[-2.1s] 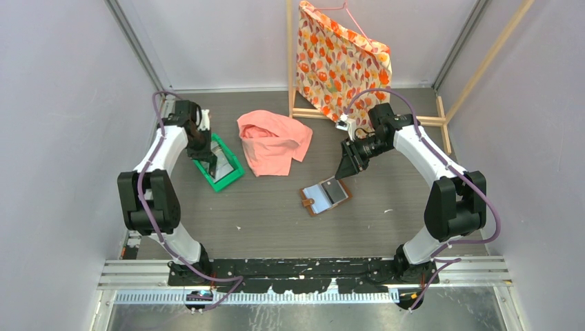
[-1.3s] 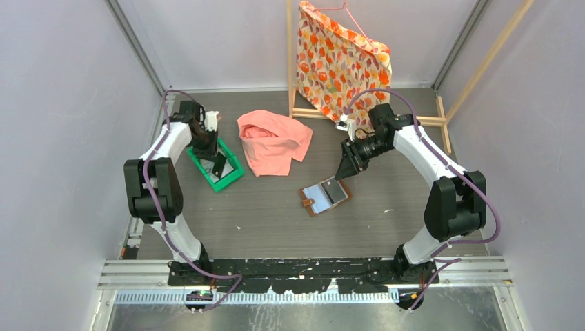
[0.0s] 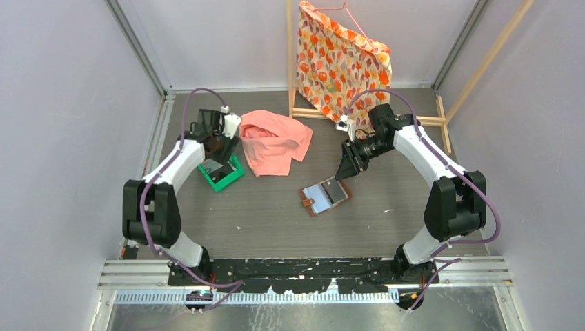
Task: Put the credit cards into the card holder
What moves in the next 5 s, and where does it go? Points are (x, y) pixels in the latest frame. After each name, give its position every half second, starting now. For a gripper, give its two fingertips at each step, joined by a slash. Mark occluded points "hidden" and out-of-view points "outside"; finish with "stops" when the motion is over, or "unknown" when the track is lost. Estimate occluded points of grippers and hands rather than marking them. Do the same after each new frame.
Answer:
green plastic bin: (217, 163) (215, 160) (214, 158) (211, 154) (203, 149) stops
silver credit card: (211, 163) hidden hidden hidden hidden (205, 150) (231, 153) (262, 158) (307, 170) (319, 171) (322, 170)
black credit card: (220, 171) (220, 169) (219, 167) (217, 163) (212, 157) (211, 156) hidden hidden (211, 156) stops
robot's left gripper: (211, 151)/(225, 159) (206, 154)/(219, 163) (205, 152)/(212, 157) (207, 152)/(208, 153) (207, 152)/(208, 152) (200, 143)/(200, 143) (203, 138)/(204, 138) (257, 158)/(257, 157) (303, 170)/(303, 170) (315, 168)/(315, 168) (318, 168)/(318, 168)
robot's right gripper: (336, 178)/(338, 176) (336, 178)/(338, 176) (336, 179)/(338, 177) (336, 179)/(338, 177) (336, 179)/(338, 177) (336, 179)/(338, 177) (336, 179)/(338, 177) (334, 178)/(336, 176) (331, 170)/(333, 169) (330, 162)/(331, 163) (332, 157)/(333, 158)

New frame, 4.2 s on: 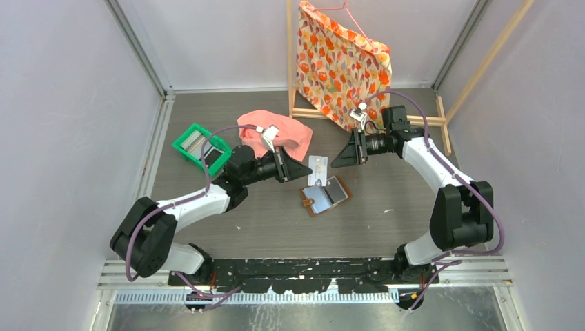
silver credit card: (317, 171) (321, 170) (323, 170) (317, 172) (297, 162) (246, 152) (213, 157) (200, 149) stops
robot's left gripper: (311, 170)/(311, 170) (317, 168)/(317, 168) (314, 168)/(314, 168) (306, 169)/(306, 169) (301, 170)/(301, 170) (235, 145)/(236, 145) (209, 149)/(210, 149) (208, 145)/(208, 146) (204, 147)/(204, 147) (197, 146)/(205, 150) (191, 144)/(202, 150)

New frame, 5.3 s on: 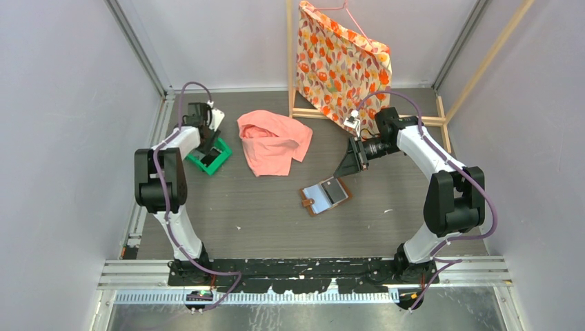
green plastic bin: (204, 149) (201, 146) (197, 144) (192, 142) (193, 142) (193, 142) (196, 144) (201, 147) (210, 154) stops
silver credit card: (197, 150) hidden hidden hidden (190, 141) hidden hidden hidden hidden hidden hidden
black credit card: (209, 156) (207, 154) (204, 151) (200, 147) (200, 147) hidden hidden hidden hidden hidden hidden
robot's left gripper: (190, 143)/(202, 150) (189, 142)/(196, 146) (191, 143)/(193, 144) (192, 140)/(192, 141) (190, 140)/(190, 140) (197, 142)/(198, 142) (209, 147)/(210, 147) (217, 152)/(217, 152) (225, 160)/(225, 160) (220, 162)/(221, 162) (215, 160)/(218, 161)
robot's right gripper: (334, 175)/(335, 175) (334, 176)/(335, 175) (334, 176)/(335, 175) (334, 176)/(335, 175) (334, 176)/(335, 175) (334, 177)/(335, 176) (334, 177)/(335, 176) (334, 177)/(335, 176) (333, 179)/(334, 177) (286, 163)/(280, 147) (269, 166)/(263, 150)

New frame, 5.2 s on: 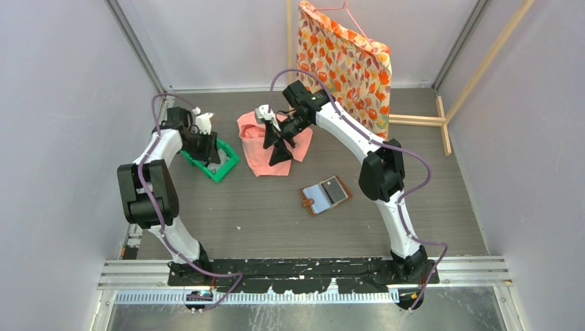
robot's left gripper: (214, 160)/(220, 161) (217, 156)/(223, 156) (211, 155)/(221, 156) (198, 141)/(210, 147) (199, 144)/(212, 151) (200, 144)/(212, 152) (201, 143)/(207, 146) (204, 146)/(212, 151) (199, 144)/(220, 155) (200, 148)/(220, 156) (204, 146)/(218, 151)
robot's right gripper: (269, 165)/(263, 149) (268, 165)/(263, 150) (269, 169)/(264, 154) (273, 172)/(268, 158) (274, 173)/(268, 159) (274, 175)/(269, 161) stops

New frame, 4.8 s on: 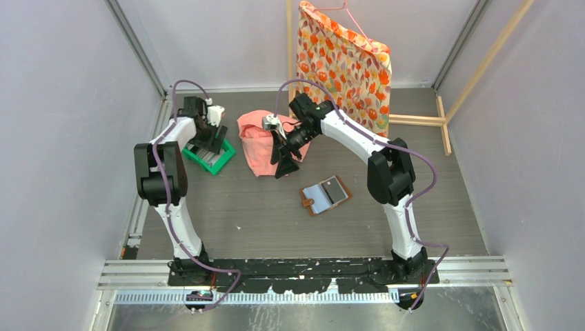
robot's left gripper: (203, 147)/(219, 153) (206, 144)/(214, 147) (200, 148)/(211, 148) (196, 149)/(208, 149) (191, 142)/(207, 145) (196, 139)/(210, 143) (198, 144)/(210, 147) (199, 143)/(200, 143) (199, 140)/(201, 140) stops

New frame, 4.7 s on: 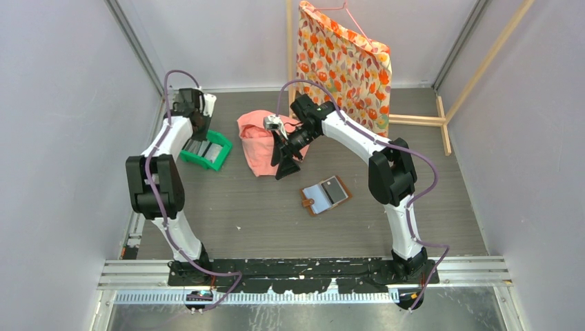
white card with black stripe: (195, 144) (194, 141) (194, 138) (191, 135) (201, 133) (210, 129) (219, 124) (230, 124) (240, 128) (251, 144) (275, 159)
robot's left gripper: (199, 139)/(200, 139) (197, 135)/(198, 135) (192, 129)/(192, 129) (186, 128)/(186, 127) (195, 128)/(195, 128) (203, 126)/(203, 125) (212, 122)/(212, 121) (222, 118)/(223, 117) (224, 120)/(224, 113) (219, 118)/(224, 120) (231, 128)/(232, 131)
robot's right gripper: (276, 178)/(271, 166) (276, 178)/(271, 166) (275, 178)/(271, 166) (266, 168)/(265, 159) (250, 146)/(252, 143) (238, 135)/(243, 140) (232, 127)/(236, 133) (230, 124)/(232, 128) (237, 128)/(237, 128) (251, 144)/(251, 144) (274, 163)/(274, 163)

